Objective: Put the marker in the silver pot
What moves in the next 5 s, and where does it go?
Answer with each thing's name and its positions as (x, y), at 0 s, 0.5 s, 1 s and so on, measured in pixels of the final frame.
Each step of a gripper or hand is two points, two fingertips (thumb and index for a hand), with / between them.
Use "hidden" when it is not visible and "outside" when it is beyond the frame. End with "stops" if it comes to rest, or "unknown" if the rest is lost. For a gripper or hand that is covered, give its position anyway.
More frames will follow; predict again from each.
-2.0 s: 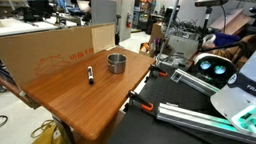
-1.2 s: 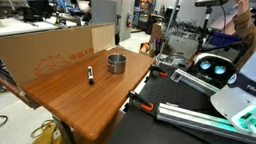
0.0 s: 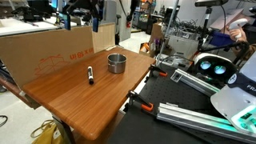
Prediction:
black and white marker: (90, 75) (90, 75) (90, 75) (89, 75) (87, 76) (83, 75) (80, 69) (81, 62) (92, 58) (99, 55) (104, 53)
human hand: (236, 29)/(229, 31) (240, 39)/(233, 42) (242, 47)/(235, 49) (240, 48)/(233, 50) (239, 50)/(231, 51) (239, 45)/(232, 47) (244, 35)/(237, 37) (251, 28)/(245, 29) (253, 24)/(248, 26) outside outside
gripper: (95, 31)/(70, 29) (92, 52)/(69, 54) (94, 67)/(73, 70) (96, 73)/(76, 77) (91, 74)/(81, 77) (87, 74)/(83, 76) (79, 67)/(75, 68) (84, 60)/(80, 61) (93, 56)/(89, 56) (98, 51)/(95, 52) (105, 50)/(101, 51)

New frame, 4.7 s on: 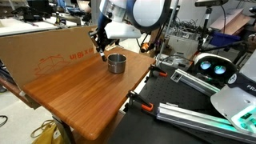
black and white marker: (102, 54) (106, 53) (110, 52) (114, 52) (115, 52) (115, 52) (115, 53) (115, 55) (114, 57) stops
human hand: outside outside outside outside outside (251, 27)/(245, 29) (250, 31)/(244, 33) (249, 35)/(242, 38) (249, 35)/(242, 37) (249, 33)/(242, 36) (251, 30)/(244, 32)
gripper: (101, 50)/(98, 50) (106, 50)/(103, 50) (108, 49)/(105, 49) (114, 47)/(110, 47) (116, 49)/(113, 49) (115, 48)/(111, 48) (115, 49)/(111, 50) (115, 52)/(111, 52) (114, 55)/(110, 56) (118, 56)/(108, 58) (119, 56)/(106, 59)

